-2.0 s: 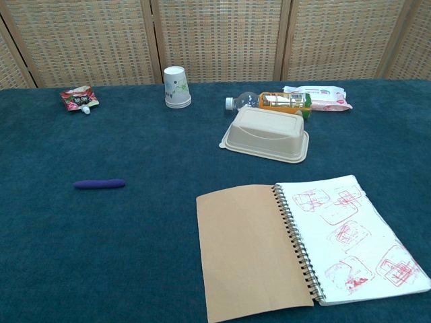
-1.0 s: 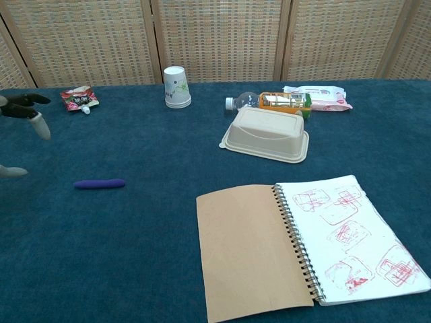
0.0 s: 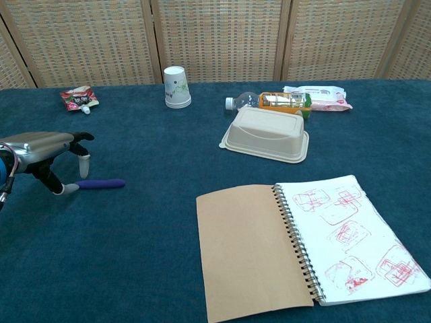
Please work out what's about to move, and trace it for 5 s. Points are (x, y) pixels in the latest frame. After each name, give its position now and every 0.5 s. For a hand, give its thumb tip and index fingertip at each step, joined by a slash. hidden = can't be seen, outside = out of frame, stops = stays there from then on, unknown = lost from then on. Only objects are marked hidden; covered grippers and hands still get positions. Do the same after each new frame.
purple clay stick: (100, 184) (100, 184) (99, 185) (98, 186) (97, 185) (94, 179) (98, 157) (137, 114) (217, 77) (254, 64) (269, 73)
left robot hand: (78, 186)/(84, 178) (84, 189)/(88, 180) (84, 190)/(88, 183) (83, 190)/(85, 184) (82, 189)/(84, 183) (80, 184)/(81, 179) (85, 166)/(85, 159) (125, 133)/(124, 126) (207, 104)/(204, 97) (240, 92)/(237, 83) (253, 101)/(249, 93)
right robot hand: outside outside outside outside outside outside outside outside outside (389, 55)/(353, 17) (333, 58)/(308, 38)

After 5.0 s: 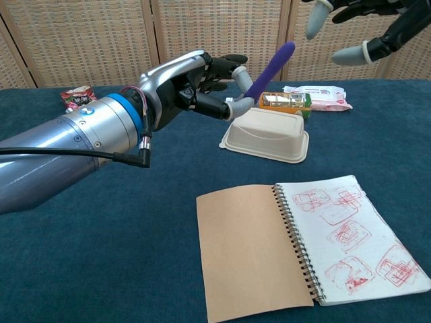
purple clay stick: (269, 73) (274, 88) (271, 94) (272, 98) (269, 100) (269, 101) (271, 101) (272, 102) (272, 105) stops
left robot hand: (253, 101)/(249, 93) (256, 113)/(253, 106) (253, 117)/(250, 110) (255, 120)/(251, 113) (255, 122)/(252, 115) (256, 124)/(253, 116) stops
right robot hand: (333, 58)/(308, 38) (313, 74)/(295, 61) (301, 85)/(288, 73) (298, 89)/(288, 79) (290, 94)/(278, 83) (285, 92)/(272, 82) (285, 91)/(273, 83) (287, 94)/(277, 86) (286, 96)/(277, 90) (284, 95)/(277, 91) (285, 89)/(277, 90)

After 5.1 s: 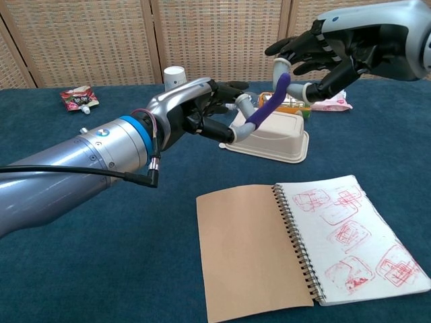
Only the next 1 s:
purple clay stick: (270, 105) (271, 97) (326, 83)
left robot hand: (255, 125)/(251, 118) (238, 120)/(236, 112) (163, 89)/(162, 83)
right robot hand: (285, 88)/(277, 90) (296, 76)/(288, 81) (346, 55)/(335, 67)

